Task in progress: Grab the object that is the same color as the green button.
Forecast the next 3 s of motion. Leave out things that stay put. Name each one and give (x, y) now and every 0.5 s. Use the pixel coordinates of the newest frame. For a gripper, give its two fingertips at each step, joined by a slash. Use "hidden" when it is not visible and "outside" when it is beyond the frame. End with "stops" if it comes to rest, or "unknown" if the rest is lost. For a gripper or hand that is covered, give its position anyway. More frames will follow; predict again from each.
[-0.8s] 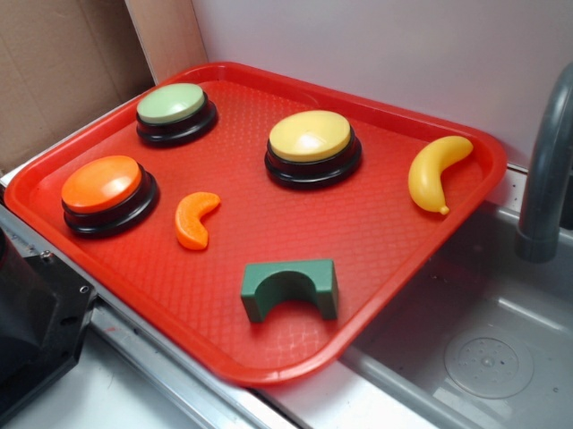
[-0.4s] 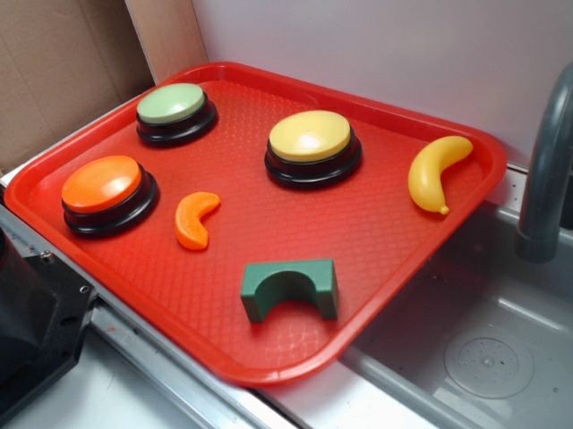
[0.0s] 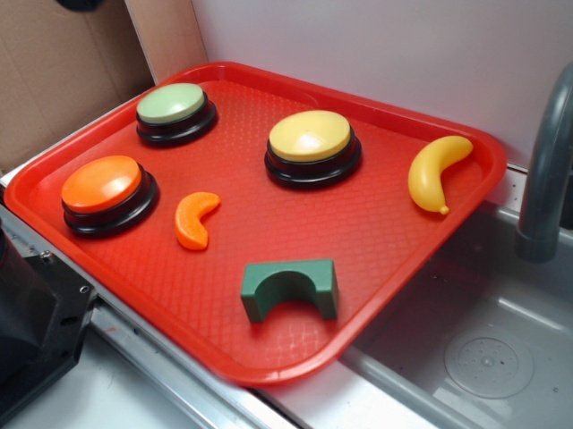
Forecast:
green arch block: (290, 290) (290, 290) (290, 290) (290, 290) (290, 290) (264, 258) (221, 173)
robot's right gripper: outside/(88, 8) (151, 51)/(160, 100) (213, 181)/(223, 251) (254, 216)/(271, 280) (290, 273)/(305, 336) (284, 289)/(292, 328) (220, 177)/(235, 204)

